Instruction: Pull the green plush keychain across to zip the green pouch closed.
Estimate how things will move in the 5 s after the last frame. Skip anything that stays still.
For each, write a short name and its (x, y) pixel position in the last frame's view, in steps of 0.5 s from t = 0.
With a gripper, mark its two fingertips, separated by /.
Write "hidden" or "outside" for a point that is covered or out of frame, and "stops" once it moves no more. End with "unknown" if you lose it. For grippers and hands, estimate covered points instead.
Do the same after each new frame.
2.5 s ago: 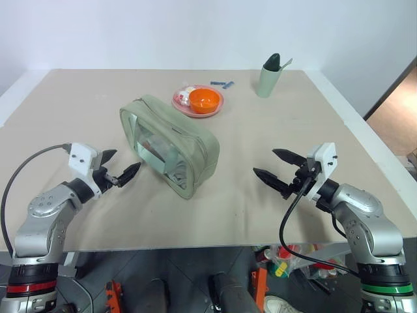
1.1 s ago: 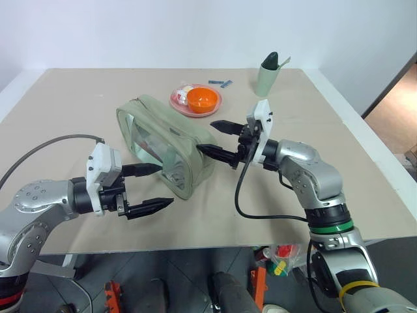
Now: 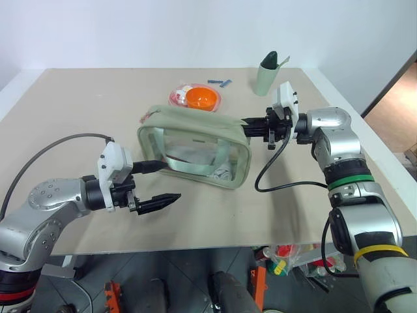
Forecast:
green pouch: (195, 146) (199, 147) (200, 147) (200, 147) (200, 147) (202, 153) (203, 155) stops
green plush keychain: (146, 121) (150, 121) (151, 121) (151, 121) (150, 121) (145, 134) (147, 136) (148, 136) (146, 135) (149, 134) (156, 118)
left gripper: (168, 164)/(181, 195) (167, 163)/(182, 193) (179, 166)/(188, 198) (181, 166)/(190, 198) (179, 164)/(190, 195) (178, 164)/(188, 195) (161, 155)/(173, 181) (103, 135)/(122, 140) (136, 143)/(144, 141) (145, 139)/(148, 139) (151, 117)/(154, 121)
right gripper: (240, 121)/(238, 128) (241, 96)/(237, 112) (259, 106)/(248, 135) (248, 134)/(235, 154) (245, 142)/(237, 147) (248, 143)/(242, 151) (253, 146)/(246, 154) stops

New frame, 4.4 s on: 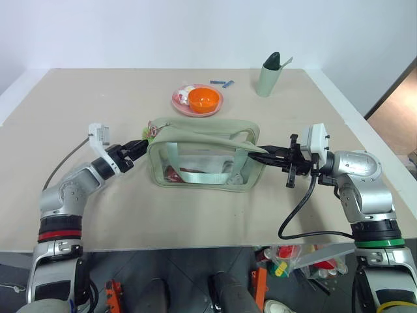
green pouch: (206, 154) (206, 154) (206, 153) (208, 155) (213, 156) (212, 155) (211, 155) (211, 153) (210, 153) (213, 153) (218, 156)
green plush keychain: (149, 135) (153, 125) (170, 91) (197, 102) (214, 117) (213, 134) (201, 145) (188, 152) (185, 153) (188, 152) (192, 153)
left gripper: (145, 140)/(149, 140) (148, 125)/(150, 129) (164, 84)/(167, 90) (191, 92)/(194, 98) (211, 107)/(213, 112) (210, 114)/(215, 127) (185, 120)/(196, 142) (156, 130)/(169, 154) (154, 132)/(168, 149) (167, 138)/(172, 144) (173, 141)/(176, 144)
right gripper: (254, 147)/(248, 155) (254, 147)/(248, 154) (256, 146)/(249, 154) (257, 146)/(250, 154) (259, 147)/(252, 155) (258, 148)/(251, 156) (258, 148)/(251, 155) (257, 147)/(250, 155) (257, 145)/(249, 153) (259, 144)/(251, 155) (253, 137)/(246, 156)

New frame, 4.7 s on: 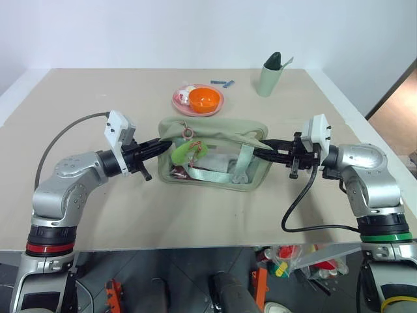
green pouch: (214, 154) (221, 157) (226, 158) (224, 149) (222, 149) (220, 148) (221, 148) (219, 147) (228, 147) (230, 139) (227, 140)
green plush keychain: (189, 151) (194, 154) (200, 156) (203, 152) (202, 152) (200, 151) (201, 150) (216, 144) (228, 124) (242, 114) (251, 112)
left gripper: (169, 140)/(173, 143) (176, 142)/(179, 145) (181, 143)/(184, 146) (181, 139)/(184, 143) (180, 144)/(182, 147) (182, 145)/(185, 147) (182, 144)/(184, 147) (177, 140)/(181, 143) (184, 139)/(188, 142) (189, 127)/(192, 130) (185, 131)/(188, 134)
right gripper: (259, 141)/(252, 152) (249, 134)/(242, 159) (238, 134)/(230, 168) (224, 152)/(211, 177) (212, 143)/(199, 164) (212, 141)/(200, 153) (212, 143)/(204, 150) (226, 136)/(220, 142) (239, 110)/(233, 118) (250, 103)/(245, 111) (260, 102)/(255, 109)

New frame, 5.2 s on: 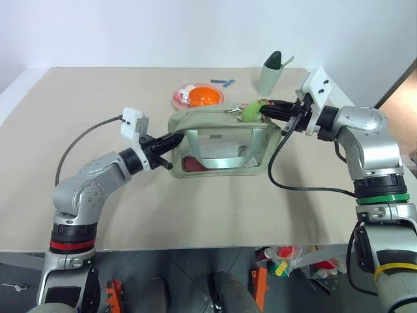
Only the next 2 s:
green plush keychain: (254, 112) hidden hidden hidden (271, 164)
left gripper: (182, 133)/(184, 135) (182, 132)/(185, 134) (182, 132)/(185, 134) (175, 127)/(185, 135) (163, 119)/(183, 138)
right gripper: (265, 102)/(259, 110) (266, 125)/(262, 132) (267, 149)/(264, 154) (283, 140)/(272, 150) (308, 110)/(285, 127)

